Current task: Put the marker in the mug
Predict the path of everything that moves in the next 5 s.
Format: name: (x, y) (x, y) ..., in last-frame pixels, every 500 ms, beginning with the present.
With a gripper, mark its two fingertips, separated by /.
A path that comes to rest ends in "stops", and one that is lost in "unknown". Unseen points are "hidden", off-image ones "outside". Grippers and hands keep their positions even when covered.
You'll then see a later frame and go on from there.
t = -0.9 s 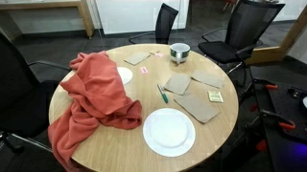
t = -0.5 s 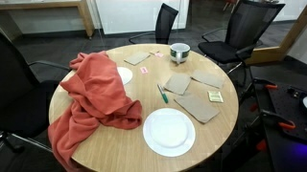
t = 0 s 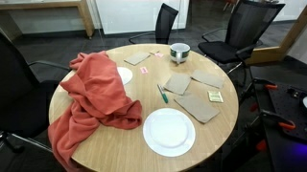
gripper: outside outside/(259, 4) (225, 23)/(209, 31) (199, 43)/(178, 50) (188, 59)/(168, 66) (188, 59)/(168, 66) (180, 69)/(160, 73) (174, 78)/(155, 81) (168, 81)/(150, 84) (165, 86)/(147, 88) (164, 89)/(148, 91)

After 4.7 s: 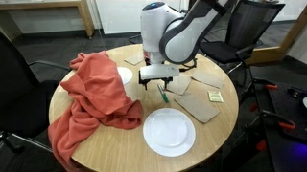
green marker: (163, 94) (159, 93) (156, 92) (156, 84) (163, 65) (172, 52) (176, 47) (183, 42) hidden hidden hidden
gripper: (165, 87)/(147, 89) (163, 90)/(150, 92) (156, 91)/(153, 91) (155, 84)/(152, 84) (165, 62)/(162, 63) (173, 48)/(170, 49) (178, 42)/(175, 43) (185, 37)/(182, 37) (193, 27)/(191, 27) (191, 22)/(189, 22) (187, 27)/(185, 27)

